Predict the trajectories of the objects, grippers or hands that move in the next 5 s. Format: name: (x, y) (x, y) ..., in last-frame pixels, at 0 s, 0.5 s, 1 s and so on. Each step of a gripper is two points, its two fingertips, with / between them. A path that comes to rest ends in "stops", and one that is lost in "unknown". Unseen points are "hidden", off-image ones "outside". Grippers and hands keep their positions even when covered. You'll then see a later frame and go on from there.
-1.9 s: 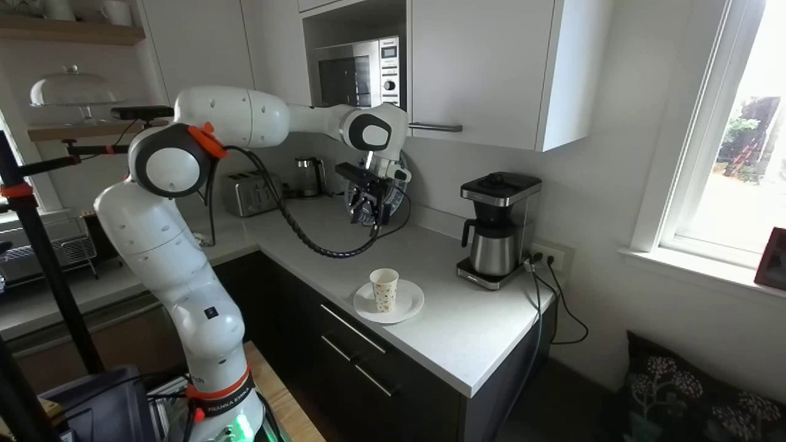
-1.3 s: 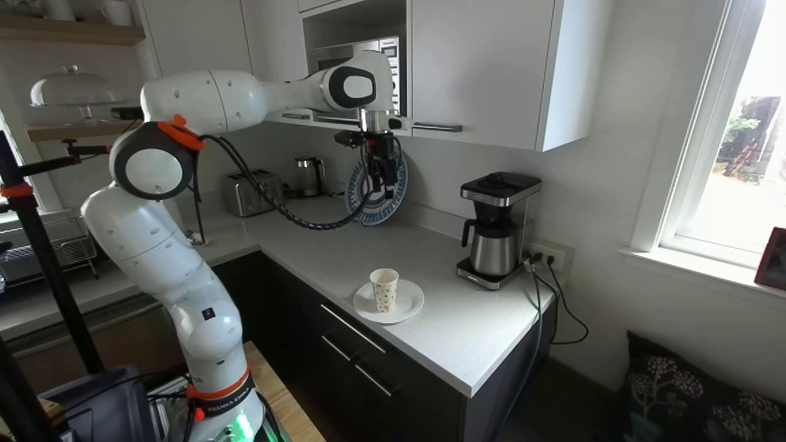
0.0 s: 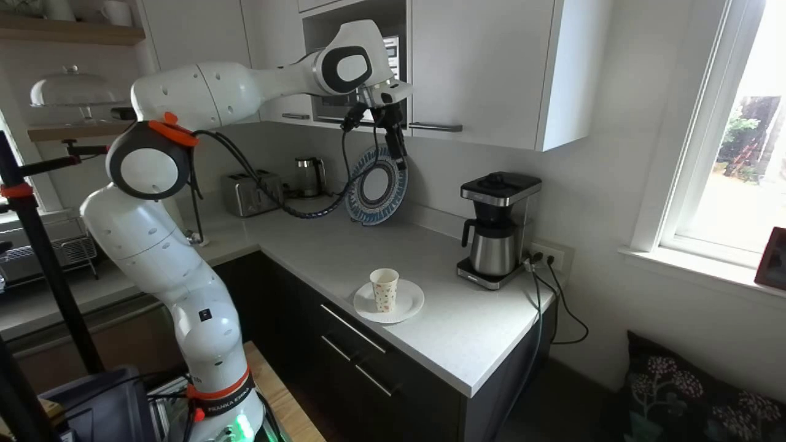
gripper: (404, 170)/(405, 157) (411, 151)/(412, 135) (415, 143)/(418, 124) (418, 141)/(422, 121) (419, 145)/(424, 125) (420, 149)/(426, 129) (420, 150)/(426, 131) (417, 151)/(423, 133) (415, 150)/(420, 134) (414, 149)/(413, 134) (417, 151)/(410, 136)

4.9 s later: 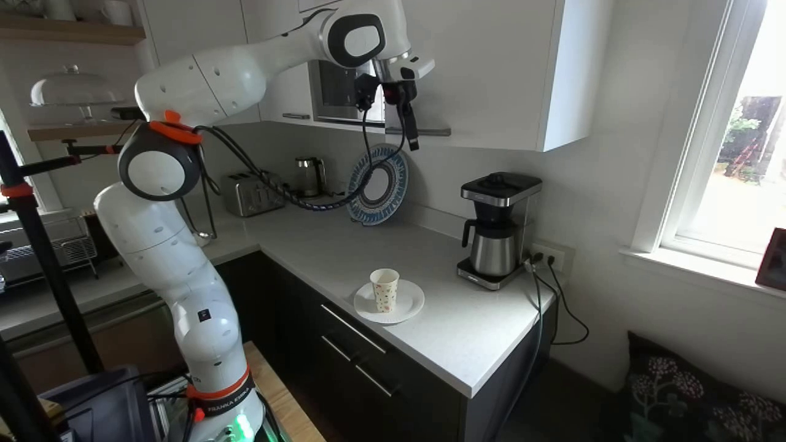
gripper: (416, 150)/(411, 135) (420, 152)/(410, 137) (419, 156)/(409, 140) (423, 166)/(414, 147) (425, 167)/(415, 148) (430, 170)/(420, 148) (444, 172)/(434, 148) (445, 166)/(436, 138) (444, 150)/(435, 121) (433, 139)/(422, 117) (399, 118)/(388, 105)

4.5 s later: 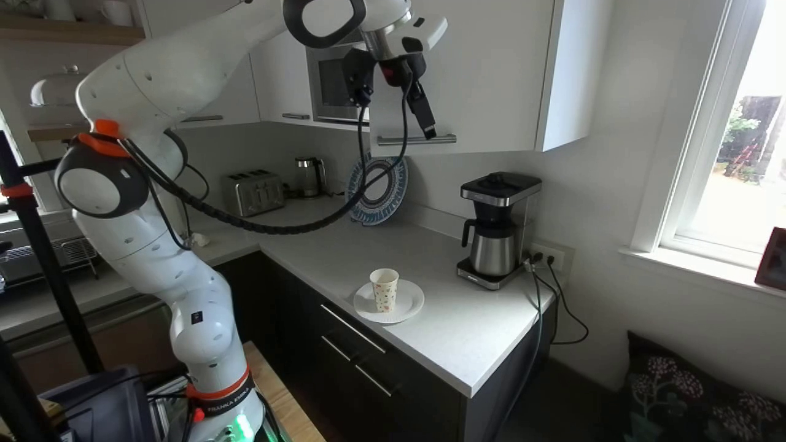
white cabinet door with metal handle: (456, 76) (456, 76) (456, 76) (456, 76) (456, 76) (458, 77) (470, 79) (483, 81) (491, 83) (494, 83) (485, 82)
gripper: (432, 138)/(421, 116) (396, 117)/(385, 104) (374, 100)/(364, 92) (368, 97)/(359, 94) (378, 98)/(369, 96) (389, 100)/(382, 103) (394, 100)/(389, 105) (397, 115)/(398, 114) (376, 134)/(383, 127) (379, 156)/(386, 146) (394, 180)/(396, 166)

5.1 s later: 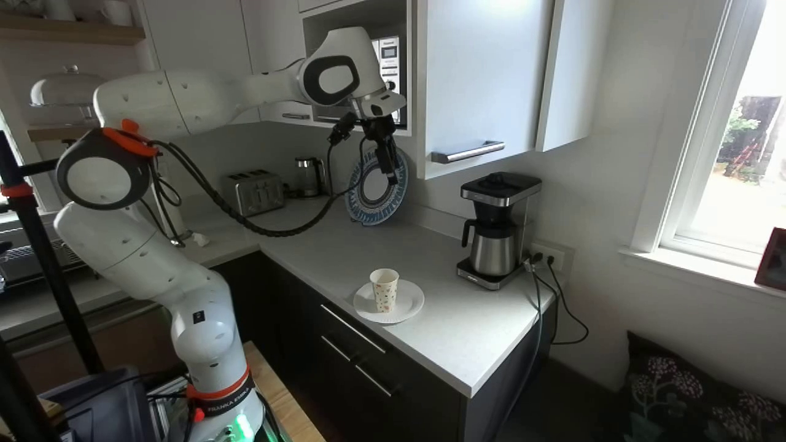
white cabinet door with metal handle: (481, 81) (481, 81) (486, 82) (491, 82) (496, 83) stops
patterned paper cup: (384, 290) (384, 290) (384, 290) (384, 290) (384, 290) (384, 290) (384, 290) (384, 290) (384, 289) (389, 267) (398, 215)
gripper: (396, 185)/(398, 171) (398, 195)/(399, 180) (397, 201)/(397, 187) (391, 236)/(387, 221) (386, 263)/(377, 248) (383, 282)/(373, 266) (384, 292)/(374, 275) (386, 296)/(380, 286) (384, 293)/(384, 292) (392, 271)/(392, 270) (398, 212)/(398, 211)

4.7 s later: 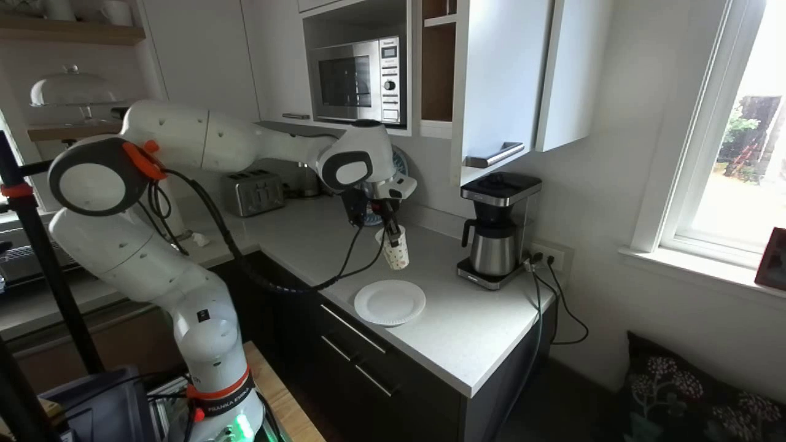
patterned paper cup: (393, 247) (402, 187) (403, 172) (407, 149) (414, 107) (427, 87) (432, 87) (436, 91) (438, 95) stops
gripper: (395, 246)/(395, 245) (400, 186)/(400, 185) (401, 166)/(401, 165) (405, 152)/(405, 151) (409, 108)/(409, 107) (421, 89)/(421, 88) (427, 91)/(427, 90) (431, 94)/(431, 93) (438, 99)/(439, 97) (444, 111)/(447, 96) (444, 110)/(451, 87)

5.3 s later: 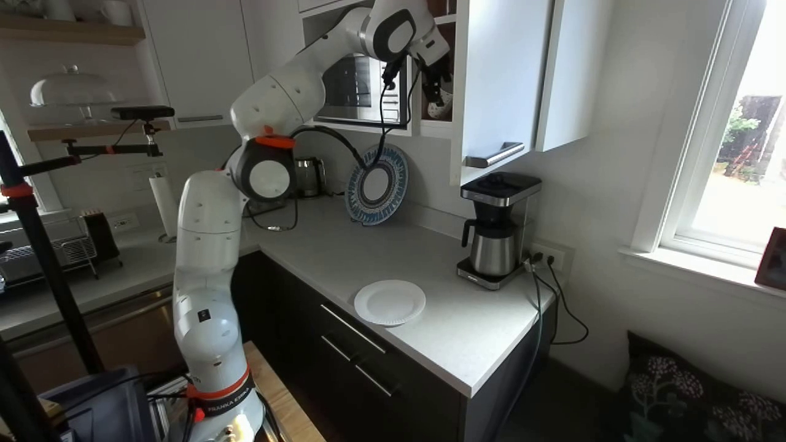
patterned paper cup: (442, 98) (444, 98) (451, 96) (452, 95) (455, 96) (458, 99) stops
gripper: (443, 106)/(450, 83) (446, 94)/(449, 84) (452, 84)/(452, 83) (454, 82)/(454, 81) (454, 87)/(454, 85) (452, 95)/(451, 80) (451, 89)/(449, 68) (446, 72)/(443, 50) (441, 61)/(437, 38) (429, 79)/(425, 55) (414, 105)/(407, 83)

